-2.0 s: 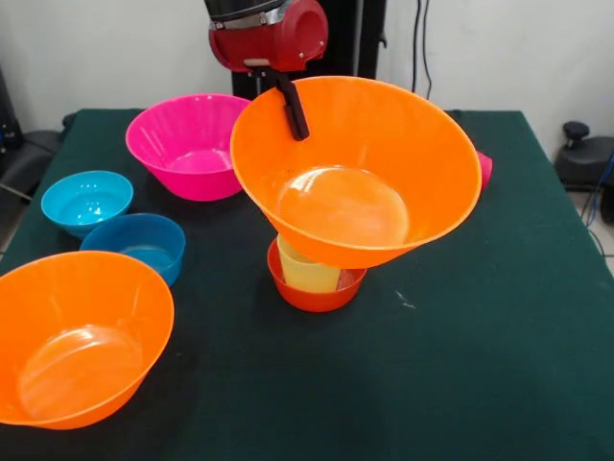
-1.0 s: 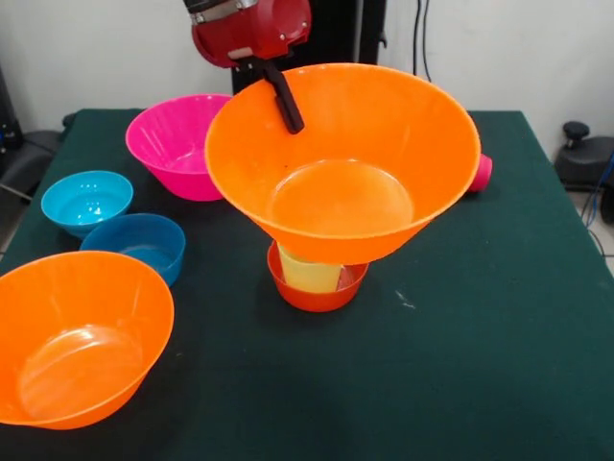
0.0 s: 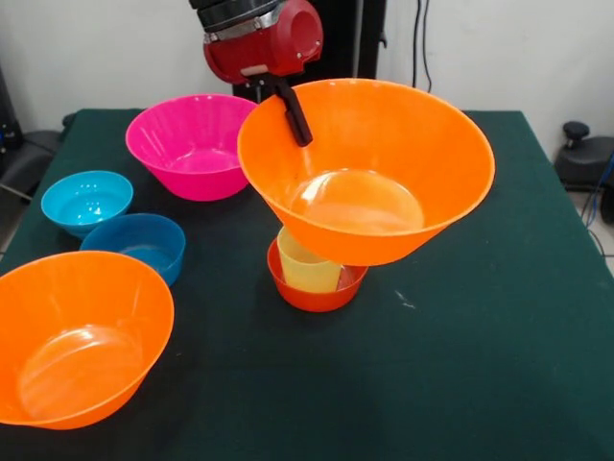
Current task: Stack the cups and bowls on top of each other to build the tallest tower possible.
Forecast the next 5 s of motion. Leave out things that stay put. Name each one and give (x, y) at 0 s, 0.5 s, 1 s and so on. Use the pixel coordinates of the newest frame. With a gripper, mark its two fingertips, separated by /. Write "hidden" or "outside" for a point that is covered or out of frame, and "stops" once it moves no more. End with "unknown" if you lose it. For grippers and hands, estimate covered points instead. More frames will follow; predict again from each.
large orange bowl: (366, 172) (361, 179) (344, 191) (332, 191) (316, 192) (328, 186) (345, 176) (342, 175) (339, 175) (332, 179) (322, 181)
gripper: (301, 144)/(301, 144) (293, 152)/(293, 152) (284, 163)/(284, 163) (267, 166)/(267, 166) (262, 165)/(262, 165) (272, 161)/(272, 161) (287, 153)/(287, 153) (288, 151)/(288, 151) (283, 153)/(283, 153) (270, 158)/(270, 158) (265, 159)/(265, 159)

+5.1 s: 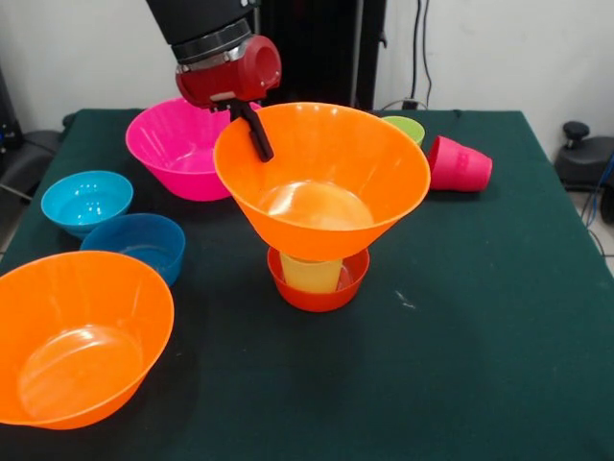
large orange bowl: (321, 181) (329, 188) (340, 200) (343, 202) (342, 202) (337, 203) (301, 211) (289, 211) (287, 210) (292, 204) (314, 174)
gripper: (264, 159)/(264, 159) (269, 167)/(269, 167) (282, 180)/(282, 180) (284, 181)/(284, 181) (284, 181)/(284, 181) (277, 183)/(277, 183) (246, 188)/(246, 188) (233, 188)/(233, 188) (233, 188)/(233, 188) (239, 180)/(239, 180) (255, 155)/(255, 155)

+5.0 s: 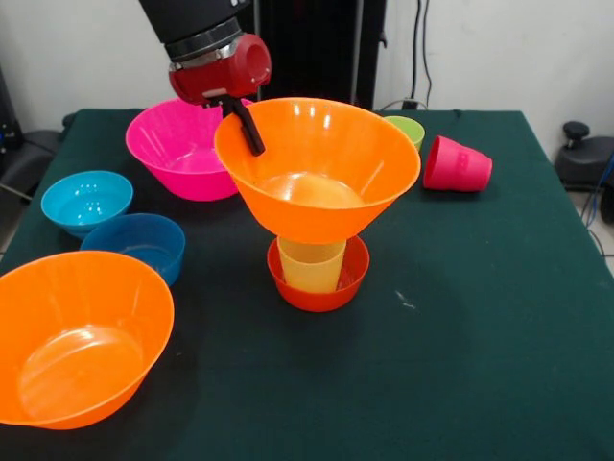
large orange bowl: (317, 171) (315, 172) (326, 176) (349, 181) (353, 191) (343, 197) (339, 196) (335, 196) (317, 196) (297, 196) (299, 196)
gripper: (256, 154)/(256, 154) (258, 152)/(258, 152) (266, 153)/(266, 153) (283, 159)/(283, 159) (290, 175)/(290, 175) (278, 177)/(278, 177) (275, 177)/(275, 177) (273, 177)/(273, 177) (254, 176)/(254, 176) (238, 175)/(238, 175) (239, 175)/(239, 175)

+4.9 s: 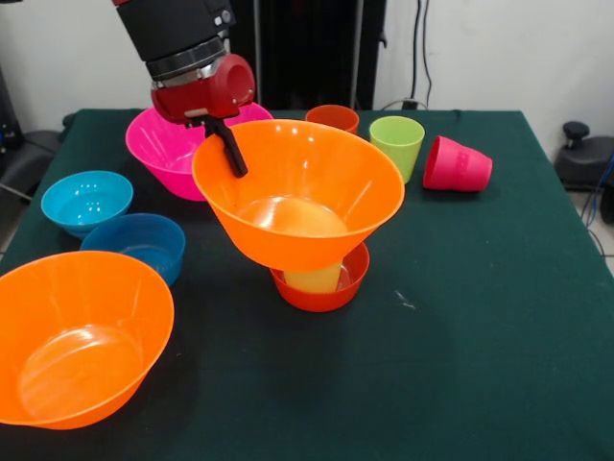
large orange bowl: (298, 196) (299, 196) (313, 196) (337, 196) (342, 196) (337, 197) (334, 197) (330, 198) stops
gripper: (239, 175)/(239, 175) (240, 175)/(240, 175) (251, 176)/(251, 176) (273, 178)/(273, 178) (274, 178)/(274, 178) (270, 178)/(270, 178) (268, 178)/(268, 178) (266, 179)/(266, 179) (264, 179)/(264, 179) (264, 178)/(264, 178) (269, 176)/(269, 176)

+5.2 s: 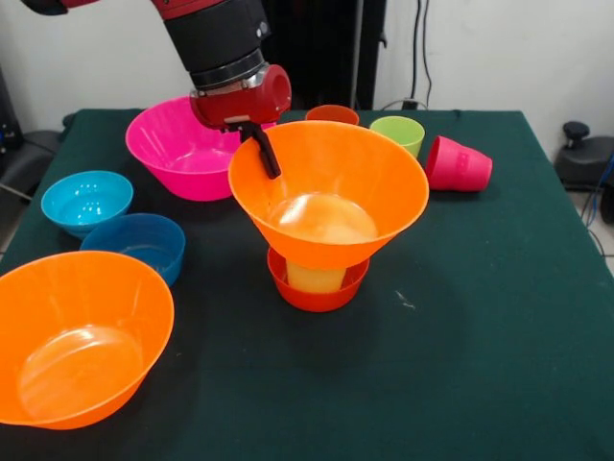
large orange bowl: (329, 195) (339, 190) (352, 180) (330, 181) (333, 182) (346, 184) (375, 190) (400, 196) (398, 198) (389, 205) (371, 211)
yellow cup: (317, 259) (323, 256) (330, 252) (327, 250) (327, 251) (331, 251) (328, 253) (312, 257) (304, 258) stops
gripper: (272, 176)/(272, 176) (274, 177)/(274, 177) (289, 176)/(261, 178) (290, 176)/(260, 178) (291, 176)/(262, 178) (307, 175)/(276, 177) (319, 176)/(317, 176) (322, 176)/(322, 176) (320, 177)/(320, 177) (314, 178)/(314, 178) (291, 185)/(291, 185)

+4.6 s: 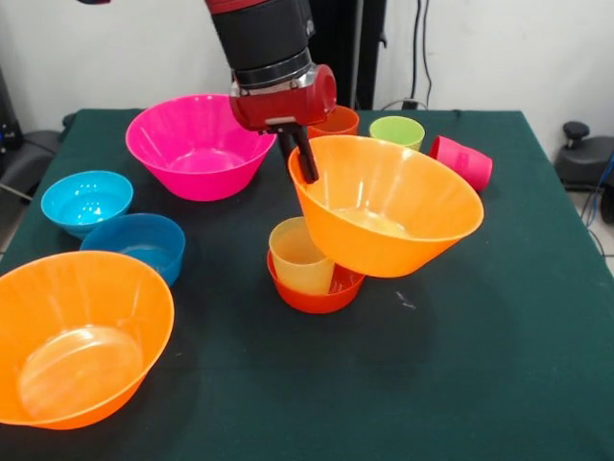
large orange bowl: (386, 206) (365, 213) (354, 216) (343, 215) (316, 208) (295, 205) (321, 202) (337, 200) (343, 198) (330, 197) (315, 196)
gripper: (312, 179)/(312, 179) (287, 185)/(287, 185) (279, 188)/(279, 188) (277, 187)/(277, 187) (249, 180)/(249, 180) (233, 174)/(233, 174) (257, 175)/(257, 175) (281, 172)/(281, 172) (286, 171)/(286, 171) (273, 172)/(273, 172) (249, 169)/(249, 169)

